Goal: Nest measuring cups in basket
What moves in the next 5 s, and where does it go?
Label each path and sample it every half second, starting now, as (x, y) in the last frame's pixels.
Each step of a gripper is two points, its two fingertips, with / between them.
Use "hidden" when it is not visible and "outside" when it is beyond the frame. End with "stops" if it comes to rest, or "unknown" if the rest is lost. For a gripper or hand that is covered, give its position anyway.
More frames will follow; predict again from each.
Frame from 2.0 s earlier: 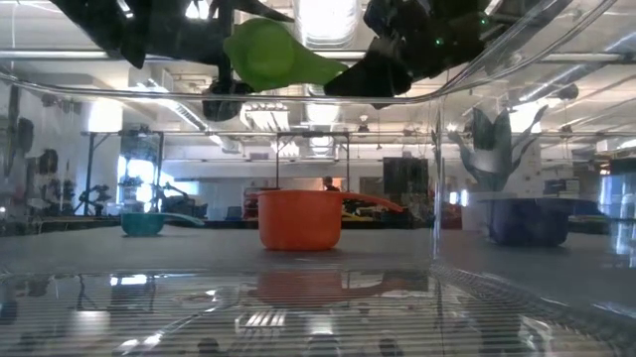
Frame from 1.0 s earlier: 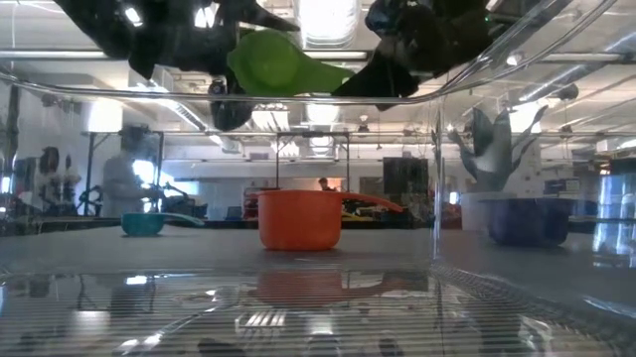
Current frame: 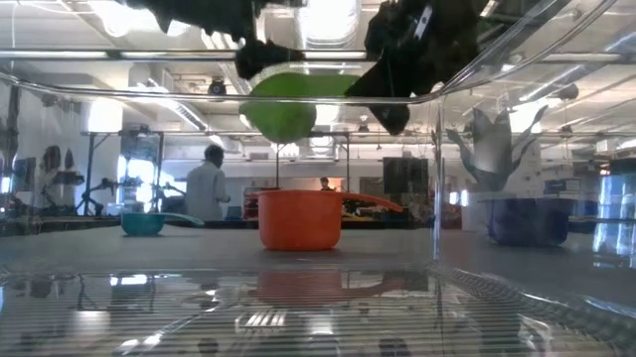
green measuring cup: (291, 103) (315, 108) (309, 147) (305, 176) (303, 189) (301, 203) (300, 208) stops
robot's left gripper: (302, 54)/(305, 7) (246, 16)/outside (231, 11)/outside (241, 16)/outside (241, 18)/outside (248, 18)/outside outside (224, 14)/outside (216, 29)/outside outside (175, 10)/outside
robot's right gripper: (347, 95)/(347, 95) (376, 84)/(376, 84) (381, 108)/(381, 108) (360, 140)/(360, 145) (393, 132)/(394, 159) (442, 101)/(435, 118) (546, 116)/(536, 122) (613, 147)/(593, 154) (621, 197)/(575, 195) (612, 218)/(572, 213) (587, 215)/(565, 212)

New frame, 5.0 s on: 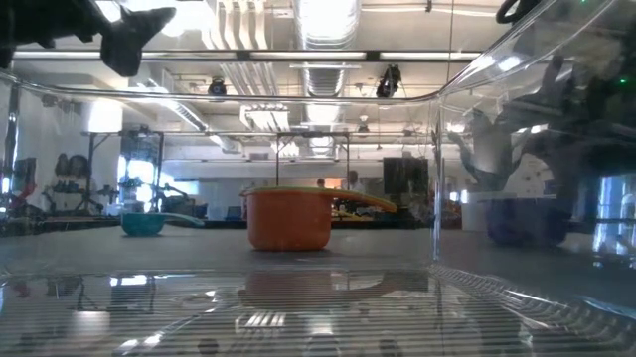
dark purple measuring cup: (532, 220) (506, 209) (469, 187) (382, 147) (310, 144) (293, 162) (295, 190) (297, 201) stops
robot's left gripper: (176, 10)/outside (184, 15)/outside (184, 16)/outside (186, 21)/outside (186, 19)/outside (187, 21)/outside (188, 23)/outside (189, 24)/outside (190, 24)/outside (191, 29)/outside (192, 31)/outside
robot's right gripper: (586, 215)/(566, 212) (524, 167)/(519, 168) (498, 145)/(498, 145) (409, 82)/(409, 82) (329, 93)/(329, 93) (334, 132)/(333, 131) (371, 148)/(355, 132) (346, 134)/(346, 137) (329, 182)/(330, 182) (322, 225)/(324, 222) (337, 218)/(337, 216)

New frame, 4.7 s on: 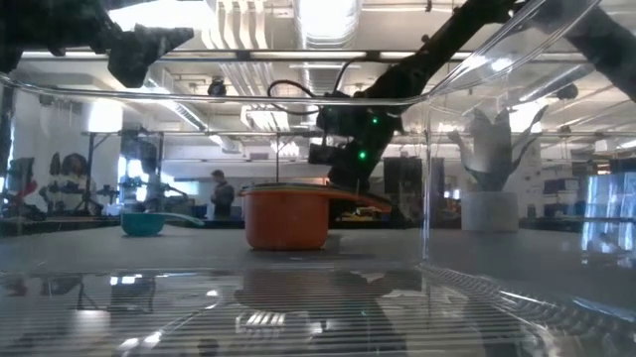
yellow measuring cup: hidden hidden hidden (280, 105) (296, 125) (298, 147) (296, 178) (296, 193) stops
robot's left gripper: (192, 31)/outside (192, 31)/outside (192, 32)/outside (192, 32)/outside (194, 32)/outside (195, 38)/(184, 0) (196, 40)/(185, 2) (197, 43)/(187, 7) (198, 47)/(189, 9) (199, 49)/(190, 11) (198, 70)/(195, 33)
robot's right gripper: (323, 224)/(324, 220) (339, 215)/(339, 214) (335, 197)/(335, 197) (320, 125)/(320, 125) (344, 129)/(344, 129) (340, 146)/(340, 145) (351, 163)/(346, 146) (394, 148)/(379, 136) (625, 97)/(569, 111) outside outside

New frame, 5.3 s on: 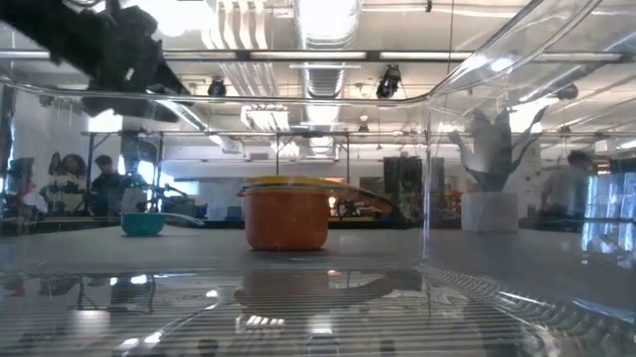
teal measuring cup: (150, 223) (150, 223) (150, 223) (163, 205) (197, 159) (231, 113) (259, 136) (287, 158) (299, 183) (299, 188) (299, 188)
robot's left gripper: (177, 119)/(192, 103) (153, 148)/(166, 150) (129, 202)/(145, 208) (130, 221)/(143, 229) (153, 217)/(154, 217) (235, 113)/(235, 113) (313, 130)/(313, 130) (300, 147)/(301, 146) (300, 144)/(311, 139) outside outside

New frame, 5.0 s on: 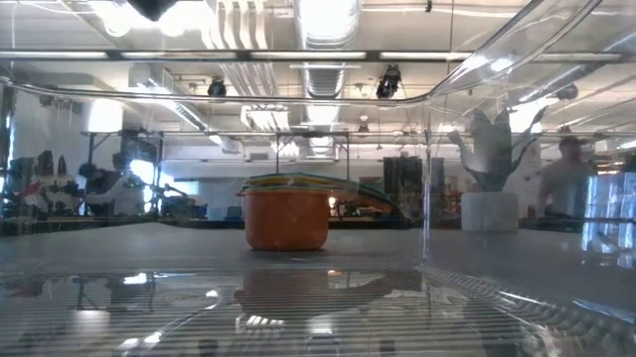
red measuring cup: hidden hidden hidden hidden hidden hidden hidden hidden (545, 111) (386, 49) (330, 75)
robot's right gripper: outside outside outside outside outside outside outside outside (573, 99)/(573, 99) (402, 64)/(402, 64) (344, 88)/(344, 88)

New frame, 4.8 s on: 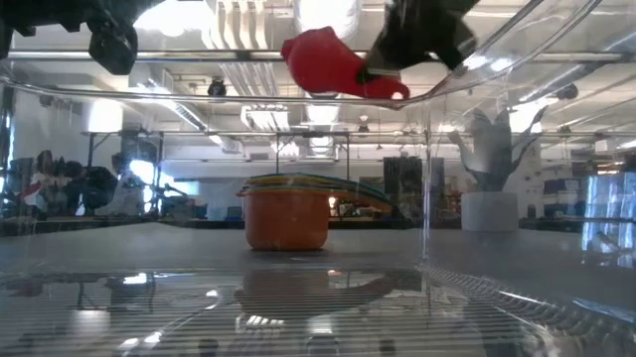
red measuring cup: (336, 66) (320, 87) (314, 116) (306, 144) (302, 157) (303, 167) (302, 177) (302, 183) stops
robot's left gripper: outside outside outside outside (175, 1)/outside (175, 2)/outside (175, 3)/outside (192, 5)/outside outside outside outside
robot's right gripper: (359, 79)/(359, 79) (342, 97)/(342, 97) (345, 116)/(345, 116) (329, 153)/(329, 152) (323, 142)/(323, 142) (331, 163)/(329, 157) (349, 129)/(342, 116) (424, 88)/(414, 83) (461, 35)/(451, 38) (464, 41)/(454, 43) (462, 36)/(453, 40)

